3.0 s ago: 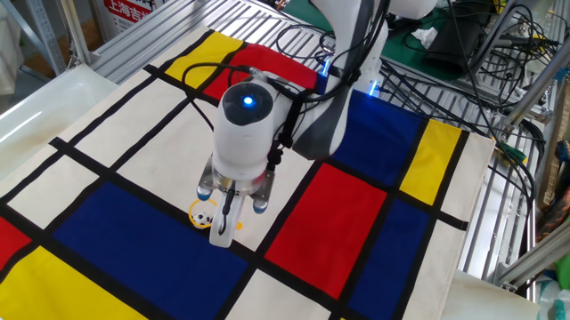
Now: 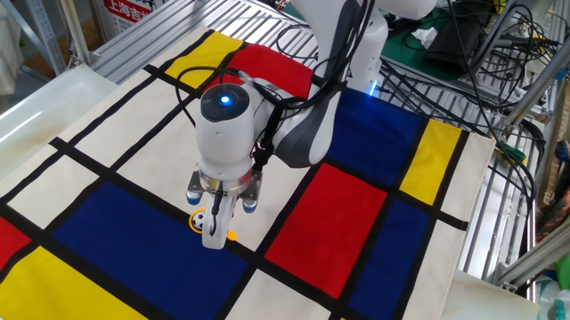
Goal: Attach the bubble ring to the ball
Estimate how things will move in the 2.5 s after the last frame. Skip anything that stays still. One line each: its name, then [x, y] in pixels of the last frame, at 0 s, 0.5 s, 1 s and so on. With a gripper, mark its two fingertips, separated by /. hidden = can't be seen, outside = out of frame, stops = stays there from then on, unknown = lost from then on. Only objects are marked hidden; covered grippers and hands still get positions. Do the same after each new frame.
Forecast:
gripper: [226, 228]/[225, 231] [226, 228]/[225, 231] [228, 221]/[224, 238] [230, 205]/[228, 239] [231, 200]/[231, 235] [228, 191]/[236, 225]

